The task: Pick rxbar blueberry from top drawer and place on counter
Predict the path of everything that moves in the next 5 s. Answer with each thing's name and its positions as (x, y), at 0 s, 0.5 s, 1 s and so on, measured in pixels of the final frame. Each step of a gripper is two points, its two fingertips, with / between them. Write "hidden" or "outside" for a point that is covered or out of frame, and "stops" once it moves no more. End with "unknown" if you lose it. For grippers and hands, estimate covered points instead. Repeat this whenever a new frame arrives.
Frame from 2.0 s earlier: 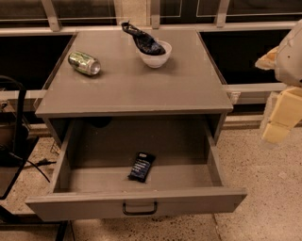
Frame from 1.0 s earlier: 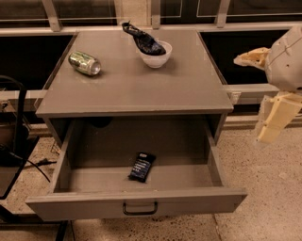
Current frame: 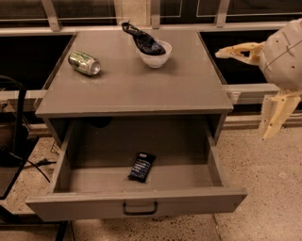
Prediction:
robot gripper with yellow fingers: (216, 55)/(262, 139) (204, 57)/(264, 141) (196, 58)/(264, 140) (181, 67)/(258, 140) (160, 86)/(244, 139) (143, 102)/(229, 136) (135, 103)/(215, 131) (134, 104)/(204, 132) (133, 115)/(201, 141) (131, 125)/(199, 148) (130, 134)/(197, 154)

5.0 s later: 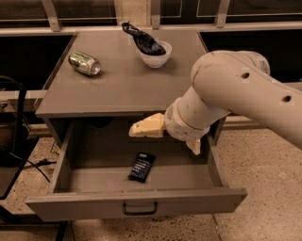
robot gripper with yellow fingers: (130, 134)/(197, 154) (124, 138)/(190, 155) (119, 143)/(184, 156) (115, 147)/(179, 158) (113, 151)/(175, 160) (114, 151)/(175, 160) (115, 152)/(176, 160) (113, 153)/(172, 159) (113, 154)/(170, 160) (112, 158)/(168, 163) (109, 161)/(165, 165)

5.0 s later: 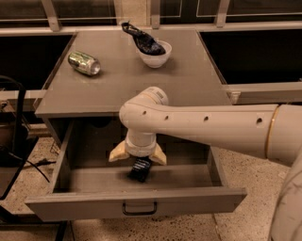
robot gripper with yellow fingers: (109, 161)/(165, 165) (109, 163)/(162, 166) (111, 167)/(155, 169) (112, 167)/(157, 169) (114, 168)/(158, 170) (121, 168)/(159, 171) (126, 169)/(155, 172) (127, 170)/(155, 172) (128, 171)/(154, 172) (129, 171)/(151, 172) (127, 172)/(148, 171)

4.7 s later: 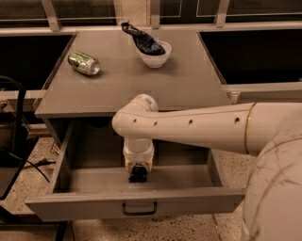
dark blue snack bar: (139, 167) (137, 167) (136, 165) (136, 162) (140, 159) (141, 157) (143, 155) (147, 152) (156, 148) (165, 144) (171, 133)
robot gripper with yellow fingers: (128, 172)/(149, 171) (127, 172)/(147, 171) (126, 170)/(146, 170) (127, 167)/(146, 168) (130, 162)/(149, 166) (133, 159)/(150, 165) (135, 156)/(151, 164) (140, 153)/(155, 162) (149, 147)/(164, 158) (157, 142)/(173, 154) (163, 131)/(179, 143)

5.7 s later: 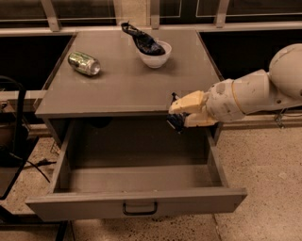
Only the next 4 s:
dark blue snack bar: (177, 114) (171, 100) (166, 88) (158, 82) (151, 81) (149, 86) (148, 87) (148, 87) (151, 86)
robot gripper with yellow fingers: (169, 112)/(185, 125) (164, 97)/(179, 111) (159, 84)/(173, 98) (151, 79)/(166, 92) (144, 78)/(159, 91) (142, 82)/(156, 94) (140, 84)/(155, 96) (140, 84)/(155, 95) (143, 83)/(159, 94)

